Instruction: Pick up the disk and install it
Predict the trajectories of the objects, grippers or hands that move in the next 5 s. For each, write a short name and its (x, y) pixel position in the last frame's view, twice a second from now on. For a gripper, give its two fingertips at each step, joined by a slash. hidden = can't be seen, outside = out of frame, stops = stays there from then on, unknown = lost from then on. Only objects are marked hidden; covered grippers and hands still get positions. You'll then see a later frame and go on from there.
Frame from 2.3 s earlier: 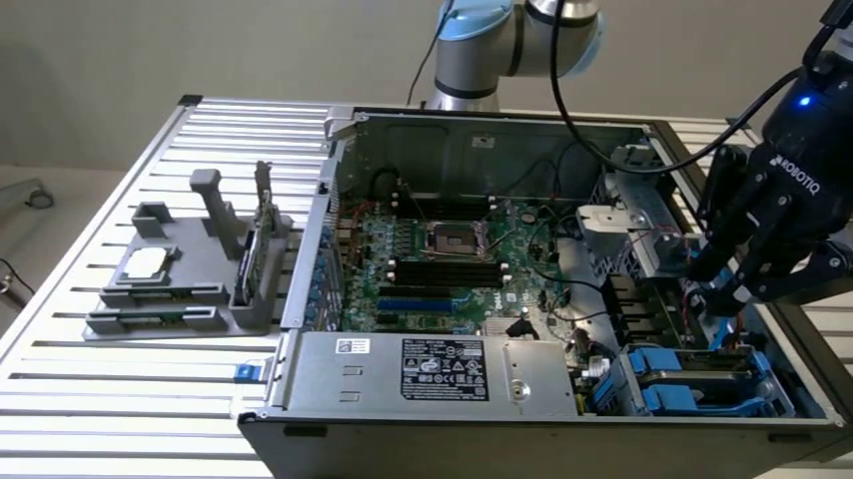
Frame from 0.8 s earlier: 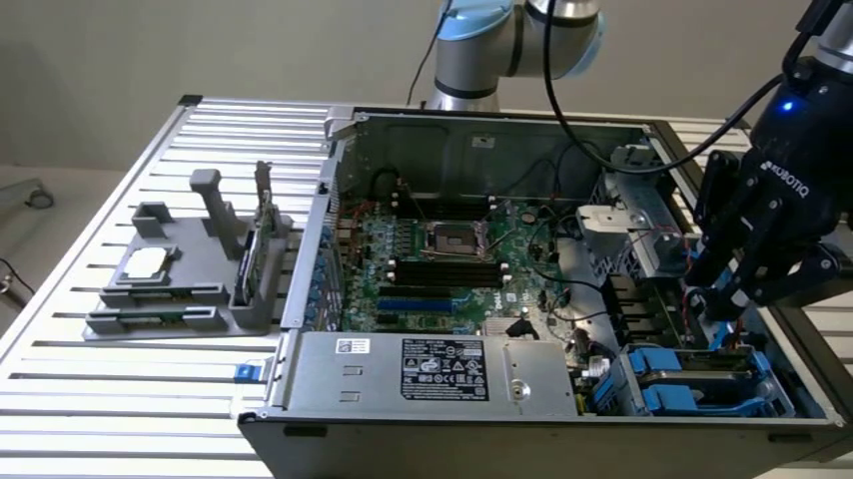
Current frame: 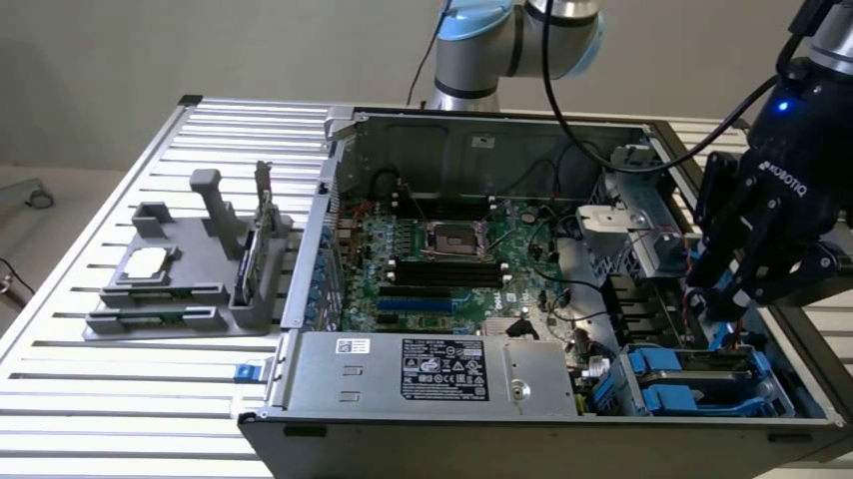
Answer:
gripper: (714, 323)/(694, 292) (714, 324)/(694, 294) (706, 318)/(697, 304) (702, 316)/(698, 310) (699, 320)/(696, 314) (696, 327)/(693, 321) (694, 338)/(691, 332) (693, 347)/(690, 340) stops

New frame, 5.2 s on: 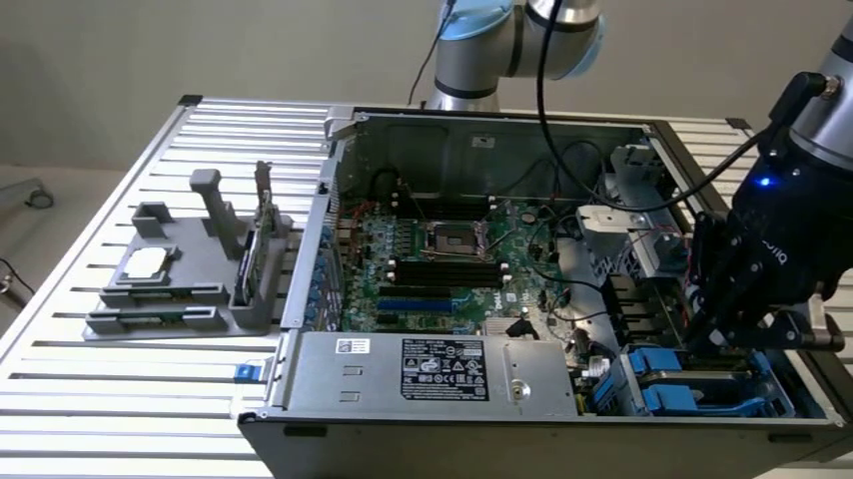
gripper: (693, 353)/(689, 346) (693, 352)/(689, 346) (694, 352)/(690, 346) (695, 354)/(691, 348) (696, 357)/(692, 350) (696, 359)/(693, 352) (695, 361)/(692, 354) (695, 362)/(691, 355) (695, 364)/(690, 353) (701, 371)/(688, 343) (706, 371)/(689, 336)

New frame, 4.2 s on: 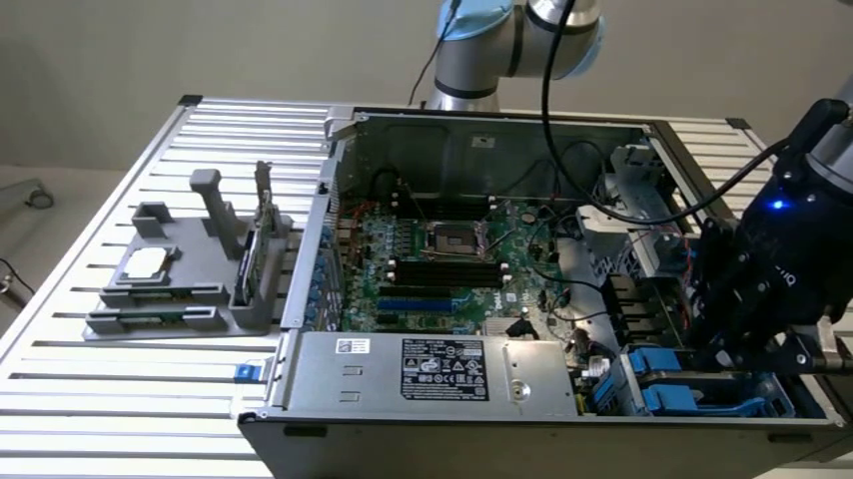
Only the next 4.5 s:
gripper: (698, 369)/(688, 347) (704, 373)/(688, 338) (708, 370)/(690, 335) (710, 369)/(692, 333) (703, 359)/(695, 342) (696, 352)/(696, 351) (689, 353)/(688, 352) (671, 354)/(671, 354) (663, 354)/(662, 353) (663, 354)/(662, 353)

